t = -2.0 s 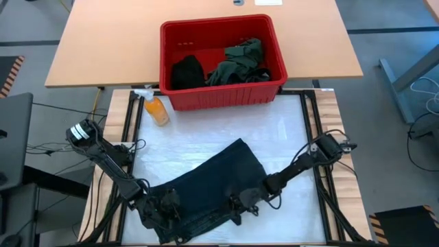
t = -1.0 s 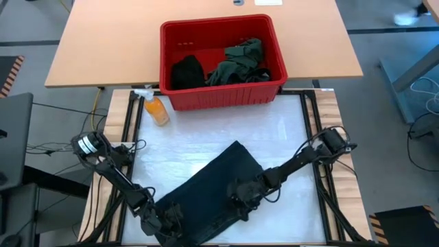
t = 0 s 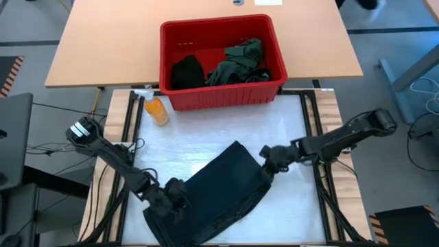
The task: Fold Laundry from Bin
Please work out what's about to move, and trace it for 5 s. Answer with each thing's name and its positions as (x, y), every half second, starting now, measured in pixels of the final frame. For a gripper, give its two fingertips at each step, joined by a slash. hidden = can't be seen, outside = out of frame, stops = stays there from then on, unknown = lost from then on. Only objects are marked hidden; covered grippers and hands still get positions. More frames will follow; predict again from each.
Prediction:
dark blue jeans: (209, 198) (210, 198) (210, 198) (210, 198) (206, 200) (212, 196) (241, 165) (241, 163) (240, 161) stops
left gripper: (181, 217)/(175, 222) (182, 219)/(177, 224) (182, 218)/(176, 224) (184, 214)/(178, 219) (187, 208)/(184, 211) (200, 205)/(197, 207) (223, 178)/(222, 181) (244, 170)/(234, 185) (237, 171)/(227, 188) (223, 175)/(215, 191) (205, 184)/(202, 195)
right gripper: (263, 176)/(261, 172) (266, 187)/(263, 183) (260, 169)/(257, 163) (261, 169)/(255, 163) (252, 172)/(249, 168) (254, 162)/(252, 159) (273, 137)/(271, 134) (264, 143)/(262, 141) (261, 143)/(259, 141) (259, 142)/(257, 139) (254, 141)/(252, 138)

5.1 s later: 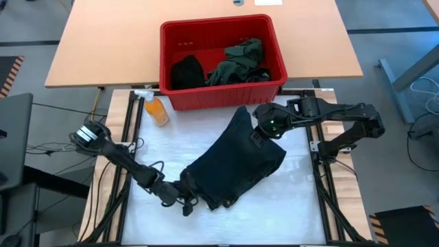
dark blue jeans: (236, 161) (226, 169) (221, 174) (218, 177) (217, 178) (216, 178) (216, 179) (216, 179) (217, 175) (217, 172) (217, 171)
left gripper: (201, 187)/(198, 196) (213, 191)/(211, 196) (212, 188)/(210, 194) (194, 179)/(192, 183) (185, 171)/(185, 173) (189, 176)/(188, 179) (194, 189)/(191, 192) (193, 189)/(190, 193) (195, 183)/(193, 186) (191, 175)/(190, 178) (186, 168)/(185, 170)
right gripper: (253, 141)/(251, 138) (226, 165)/(223, 162) (209, 184)/(207, 181) (205, 192)/(202, 188) (206, 194)/(202, 187) (208, 199)/(203, 191) (207, 206)/(205, 202) (213, 208)/(211, 205) (227, 201)/(226, 197) (222, 192)/(221, 189) (211, 184)/(210, 181)

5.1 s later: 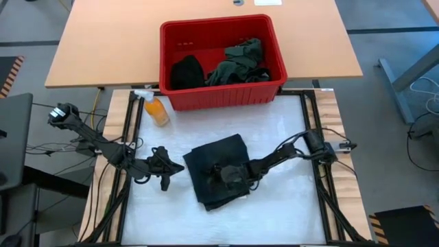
dark blue jeans: (217, 171) (239, 161) (260, 150) (277, 142) stops
dark green button-up shirt: (237, 63) (237, 63) (237, 63) (237, 63) (237, 63) (237, 63) (233, 55) (229, 46) (228, 57) (242, 145) (246, 184)
left gripper: (185, 167)/(184, 169) (185, 160)/(184, 162) (185, 153)/(185, 155) (187, 143)/(187, 145) (194, 120)/(194, 122) (193, 113)/(193, 115) (193, 117)/(193, 119) (192, 122)/(192, 124) (191, 128)/(191, 130) (188, 141)/(188, 143) (187, 150)/(187, 152)
right gripper: (209, 183)/(208, 179) (231, 169)/(229, 166) (253, 156)/(251, 153) (267, 134)/(264, 130) (251, 74)/(246, 69) (246, 64)/(240, 60) (244, 49)/(240, 45) (241, 34)/(239, 30) (239, 35)/(238, 31) (235, 102)/(234, 99) (226, 140)/(224, 137)

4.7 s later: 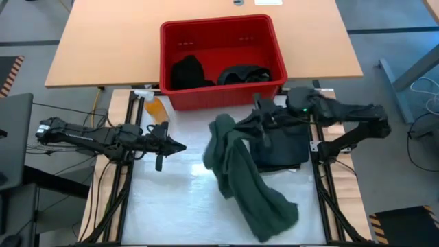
left gripper: (187, 146)/(187, 148) (187, 152)/(187, 154) (206, 155)/(204, 165) (207, 159)/(204, 169) (204, 164)/(203, 169) (201, 160)/(200, 163) (199, 157)/(197, 160) (198, 158)/(196, 161) (199, 155)/(197, 158) (200, 151)/(199, 154) (188, 150)/(187, 152)
right gripper: (233, 128)/(232, 126) (221, 148)/(219, 145) (227, 154)/(222, 148) (232, 156)/(226, 150) (244, 176)/(235, 171) (245, 187)/(233, 179) (242, 195)/(230, 185) (236, 194)/(229, 185) (233, 179)/(231, 176) (236, 140)/(235, 137) (233, 142)/(232, 139)

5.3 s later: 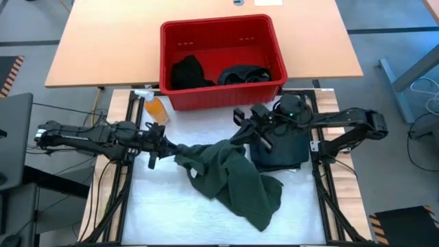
dark green button-up shirt: (236, 179) (230, 174) (228, 175) stops
left gripper: (181, 149)/(180, 151) (176, 129)/(175, 140) (176, 136)/(178, 142) (175, 141)/(173, 147) (201, 140)/(197, 152) (216, 139)/(212, 155) (216, 141)/(213, 152) (212, 141)/(211, 145) (206, 141)/(205, 146) (205, 143)/(203, 149) (212, 143)/(208, 152)

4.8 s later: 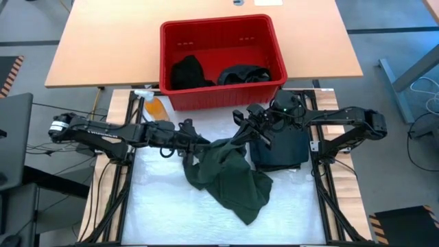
dark green button-up shirt: (228, 177) (228, 178) (228, 178) (228, 178) (228, 177) (228, 176) (226, 175) (219, 173) (213, 172) stops
left gripper: (211, 142)/(208, 151) (213, 145)/(209, 154) (214, 146)/(209, 156) (215, 145)/(209, 156) (214, 140)/(209, 152) (213, 136)/(208, 147) (203, 133)/(199, 143) (181, 132)/(179, 138) (159, 130)/(158, 133) (165, 132)/(163, 134) (165, 134)/(164, 137)
right gripper: (232, 144)/(230, 141) (232, 145)/(230, 142) (232, 145)/(230, 142) (232, 145)/(230, 143) (232, 145)/(230, 142) (232, 145)/(230, 142) (237, 147)/(234, 144) (251, 152)/(243, 147) (265, 157)/(252, 151) (260, 196)/(257, 183) (253, 215)/(255, 201)

